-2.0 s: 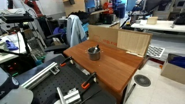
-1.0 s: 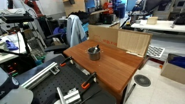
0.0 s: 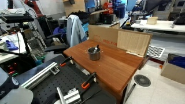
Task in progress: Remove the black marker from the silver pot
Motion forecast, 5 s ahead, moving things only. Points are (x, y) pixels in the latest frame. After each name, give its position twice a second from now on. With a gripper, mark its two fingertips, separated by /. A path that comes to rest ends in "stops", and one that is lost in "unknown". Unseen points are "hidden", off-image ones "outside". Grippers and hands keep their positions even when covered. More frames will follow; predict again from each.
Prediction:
gripper: outside/(74, 3) outside/(74, 3) outside/(74, 3) outside/(74, 3) outside/(74, 3) outside/(74, 3) (93, 6)/(78, 12) (93, 26)/(79, 26) (96, 37)/(83, 35) (98, 43)/(87, 41) (100, 46)/(90, 43)

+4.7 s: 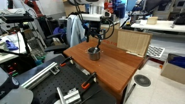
black and white marker: (95, 51) (95, 51) (95, 51) (96, 51) (96, 51) (97, 51) (97, 51) (98, 44) (100, 36) (106, 41) (111, 53)
gripper: (99, 45)/(88, 42) (101, 47)/(91, 44) (102, 47)/(93, 45) (100, 46)/(96, 46) (101, 47)/(98, 46) (102, 47)/(98, 46) (101, 47)/(99, 46) (102, 43)/(100, 42) (105, 28)/(103, 28) (113, 34)/(110, 34) (120, 48)/(118, 47)

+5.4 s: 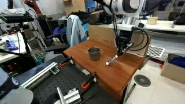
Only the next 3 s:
gripper: (121, 55)/(119, 54) (122, 58)/(120, 57) (125, 58)/(119, 55) (129, 54)/(119, 50) (131, 42)/(120, 39) (130, 38)/(119, 36) (130, 38)/(119, 35)

